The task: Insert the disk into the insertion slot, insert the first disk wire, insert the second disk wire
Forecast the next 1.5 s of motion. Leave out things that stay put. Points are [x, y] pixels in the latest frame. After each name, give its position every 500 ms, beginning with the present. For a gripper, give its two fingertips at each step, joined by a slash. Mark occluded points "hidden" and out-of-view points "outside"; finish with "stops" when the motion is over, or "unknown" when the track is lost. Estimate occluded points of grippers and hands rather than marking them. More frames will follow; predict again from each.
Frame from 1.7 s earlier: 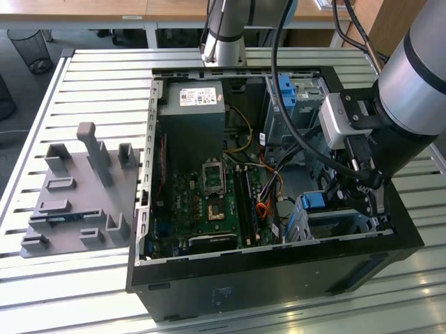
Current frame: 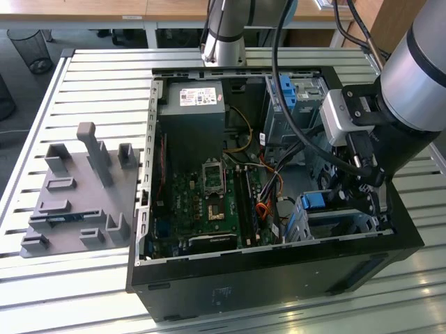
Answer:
gripper: [339, 183]/[343, 190] [340, 180]/[344, 187] [343, 181]/[343, 182] [343, 181]/[343, 181]

